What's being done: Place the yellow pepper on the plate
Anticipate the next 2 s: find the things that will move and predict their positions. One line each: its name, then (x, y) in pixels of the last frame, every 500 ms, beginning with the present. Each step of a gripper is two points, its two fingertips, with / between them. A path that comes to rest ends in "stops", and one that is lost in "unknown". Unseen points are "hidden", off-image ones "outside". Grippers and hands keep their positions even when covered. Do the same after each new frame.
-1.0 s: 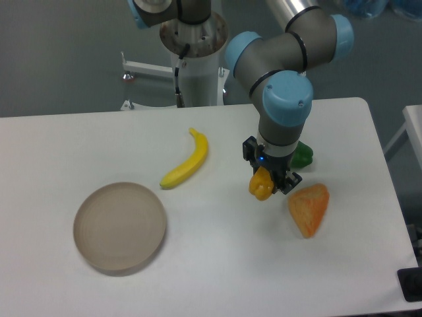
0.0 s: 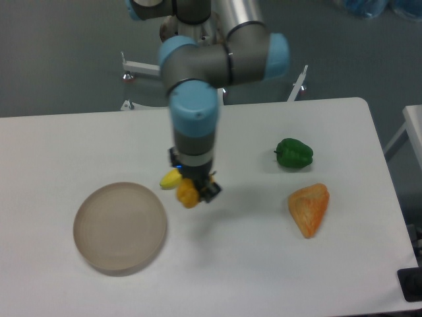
yellow pepper: (191, 190) (137, 206) (130, 205) (123, 204) (116, 203)
robot gripper: (184, 184)/(203, 198) (131, 200)/(148, 215) (148, 195)/(169, 214) (165, 190)/(190, 212) (182, 186)/(211, 211)

